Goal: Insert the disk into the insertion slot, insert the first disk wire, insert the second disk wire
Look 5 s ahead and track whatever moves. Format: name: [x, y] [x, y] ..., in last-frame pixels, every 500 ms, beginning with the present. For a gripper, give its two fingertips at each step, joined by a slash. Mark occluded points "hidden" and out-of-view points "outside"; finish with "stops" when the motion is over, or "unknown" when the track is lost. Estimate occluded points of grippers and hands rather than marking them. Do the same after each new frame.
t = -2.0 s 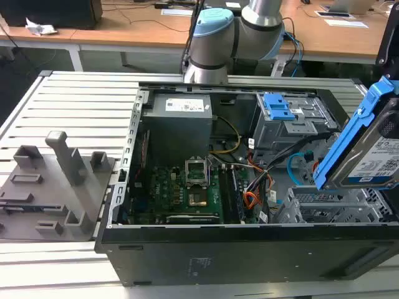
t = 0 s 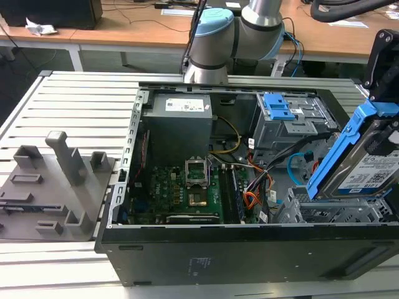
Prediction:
hard disk in blue caddy: [372, 154] [367, 157] [362, 160] [357, 162] [354, 164] [353, 165] [352, 165] [350, 166] [349, 167] [347, 170] [345, 173]
gripper: [360, 134]/[372, 151] [354, 141]/[365, 158] [348, 140]/[359, 157] [343, 140]/[354, 156] [340, 145]/[349, 161] [340, 144]/[350, 160] [340, 141]/[349, 157] [337, 144]/[346, 160] [335, 147]/[344, 163] [333, 151]/[341, 166] [331, 153]/[339, 169]

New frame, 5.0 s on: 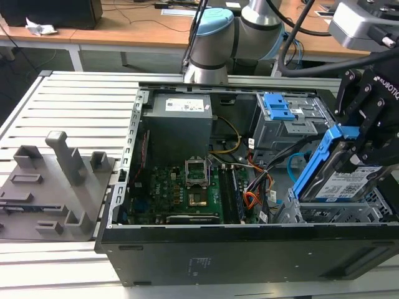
hard disk in blue caddy: [345, 173] [343, 176] [340, 178] [337, 182] [336, 183] [323, 204] [318, 213] stops
gripper: [331, 153]/[339, 169] [330, 155]/[338, 171] [328, 157]/[336, 173] [326, 162]/[333, 177] [325, 163]/[332, 178] [324, 161]/[333, 180] [325, 165]/[331, 177] [328, 171]/[328, 171] [333, 171]/[333, 171] [332, 172]/[332, 173] [331, 174]/[331, 175]

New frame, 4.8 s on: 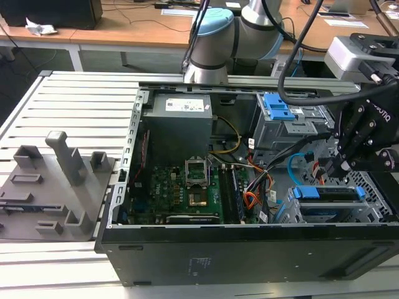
gripper: [332, 173]/[332, 174] [329, 176]/[330, 176] [328, 178]/[328, 178] [328, 179]/[328, 179] [328, 179]/[328, 179] [328, 179]/[328, 179] [327, 176]/[329, 181] [326, 173]/[331, 185] [335, 173]/[341, 184] [338, 172]/[344, 184] [341, 169]/[347, 180]

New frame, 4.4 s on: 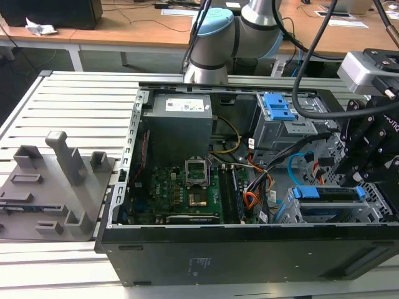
gripper: [338, 173]/[344, 184] [341, 169]/[347, 180] [341, 169]/[347, 180] [339, 164]/[344, 175] [335, 158]/[340, 168] [333, 155]/[338, 165] [330, 155]/[335, 165] [329, 156]/[334, 166] [328, 157]/[333, 167] [324, 154]/[329, 164] [321, 152]/[326, 162]

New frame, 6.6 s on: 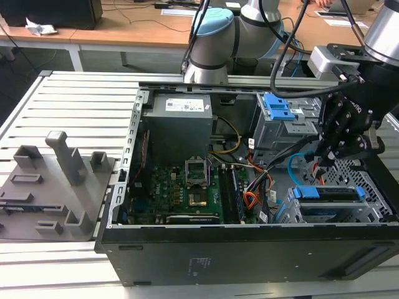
red and orange power cable with black connector: [320, 169] [319, 169] [320, 169] [321, 169] [324, 175] [326, 179] [328, 183] [331, 186] [330, 184] [329, 183] [330, 181]
gripper: [317, 155]/[322, 164] [319, 158]/[320, 161] [319, 159]/[320, 161] [321, 160]/[323, 162] [327, 170]/[328, 173] [329, 175]/[331, 178] [333, 183]/[335, 186] [337, 189]/[338, 193] [337, 190]/[338, 193] [332, 180]/[334, 183] [335, 180]/[336, 183]

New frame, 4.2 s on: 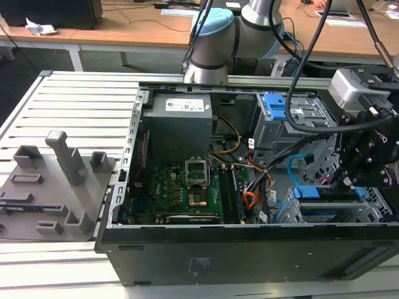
gripper: [334, 186]/[336, 189] [333, 180]/[335, 183] [335, 181]/[336, 184] [335, 182]/[336, 186] [335, 183]/[336, 186] [336, 184]/[338, 187] [337, 185]/[338, 188] [336, 185]/[338, 189] [342, 175]/[346, 182] [352, 167]/[353, 168] [354, 165]/[354, 166]

